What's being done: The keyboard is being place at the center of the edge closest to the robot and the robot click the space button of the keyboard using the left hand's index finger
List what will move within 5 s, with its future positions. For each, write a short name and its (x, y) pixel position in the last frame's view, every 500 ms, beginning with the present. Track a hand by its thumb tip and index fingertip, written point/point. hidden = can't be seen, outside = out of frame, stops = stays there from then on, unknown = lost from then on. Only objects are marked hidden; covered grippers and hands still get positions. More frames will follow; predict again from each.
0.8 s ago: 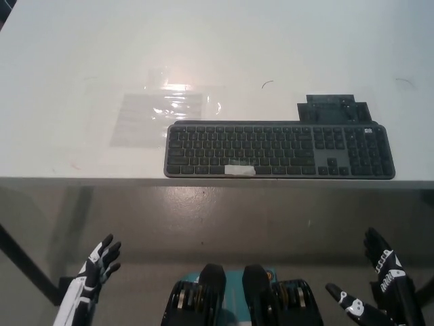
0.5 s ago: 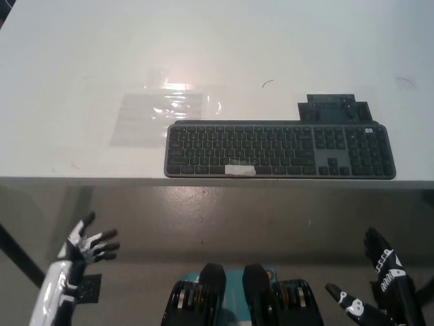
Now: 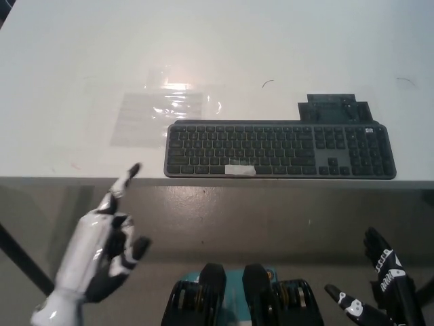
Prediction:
left robot hand: (147, 240)/(139, 165) (230, 223)/(214, 159) (257, 201)/(237, 155) (263, 202)/(241, 162) (269, 212)/(246, 175) (268, 194)/(243, 162) (266, 195)/(242, 165) (266, 195)/(243, 165) (273, 206)/(252, 162) (227, 244)/(215, 177) (133, 286)/(133, 239)
right robot hand: (326, 287)/(371, 229) (325, 284)/(370, 225) (324, 283)/(370, 223) (324, 283)/(370, 222) (323, 281)/(370, 220) (323, 281)/(370, 219) (323, 279)/(369, 217) (322, 278)/(368, 215) (321, 281)/(368, 217) (322, 288)/(368, 223) (323, 292)/(369, 228)

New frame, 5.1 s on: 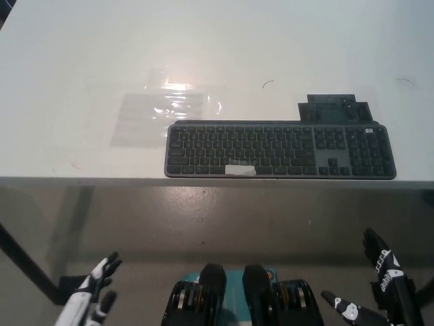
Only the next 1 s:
left robot hand: (114, 293)/(117, 253) (89, 278)/(98, 243) (81, 274)/(92, 239)

